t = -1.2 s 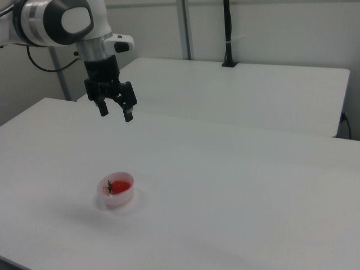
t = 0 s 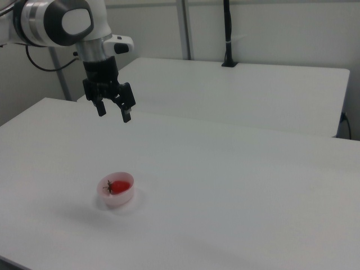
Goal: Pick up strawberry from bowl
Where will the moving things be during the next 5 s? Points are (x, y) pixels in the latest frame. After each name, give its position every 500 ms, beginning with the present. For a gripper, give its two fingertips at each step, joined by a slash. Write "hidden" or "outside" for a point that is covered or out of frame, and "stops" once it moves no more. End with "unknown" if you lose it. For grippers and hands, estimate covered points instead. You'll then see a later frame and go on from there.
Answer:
red strawberry: (118, 187) (118, 187) (118, 187) (118, 187) (118, 187) (118, 187) (118, 187) (118, 186) (118, 185) (119, 183) (139, 179)
gripper: (127, 121)/(104, 116) (127, 121)/(104, 116) (127, 122)/(105, 117) (126, 126)/(104, 120) (128, 148)/(108, 140) (126, 175)/(110, 166) (125, 186)/(115, 175) (122, 190)/(114, 180) (122, 193)/(115, 185) (121, 190)/(116, 184) (126, 166)/(120, 161)

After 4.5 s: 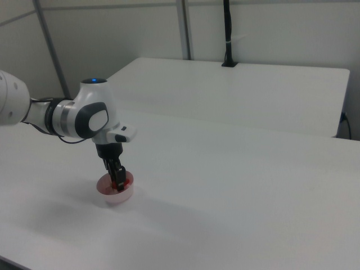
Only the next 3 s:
red strawberry: (119, 183) (140, 179) (160, 174) (177, 171) (175, 171) (173, 172) (172, 173)
gripper: (121, 190)/(116, 184) (127, 165)/(120, 160) (164, 167)/(155, 163) (183, 171)/(171, 168) (186, 166)/(171, 163) (159, 131)/(137, 128) (134, 117)/(112, 113)

